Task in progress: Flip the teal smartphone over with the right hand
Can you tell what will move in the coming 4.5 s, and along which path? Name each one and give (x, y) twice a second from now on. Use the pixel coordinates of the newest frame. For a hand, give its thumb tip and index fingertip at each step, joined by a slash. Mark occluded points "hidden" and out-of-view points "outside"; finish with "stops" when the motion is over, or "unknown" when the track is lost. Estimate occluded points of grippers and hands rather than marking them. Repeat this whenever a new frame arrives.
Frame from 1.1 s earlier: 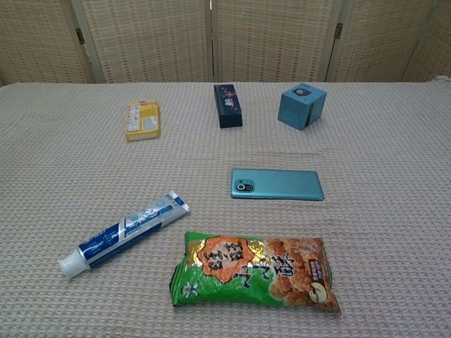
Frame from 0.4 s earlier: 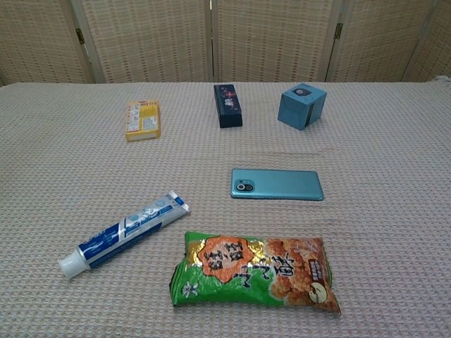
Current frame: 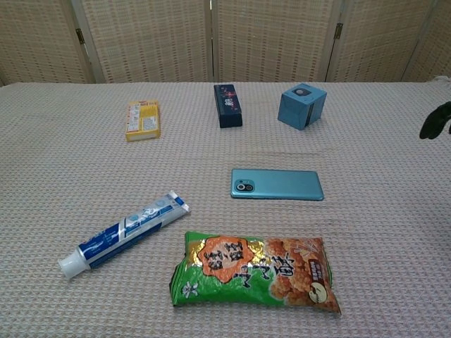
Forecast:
teal smartphone: (277, 184) (277, 184) (277, 184) (277, 184) (276, 184) (273, 182) (280, 186) (286, 173) (285, 165) (285, 165)
right robot hand: (450, 173)/(422, 137) (336, 186)/(315, 157) (301, 194)/(282, 168) (298, 201)/(278, 170) (297, 203)/(277, 173) (293, 201)/(274, 170) (302, 202)/(281, 174) (311, 181)/(290, 160) (313, 146)/(295, 137) (375, 121)/(350, 97)

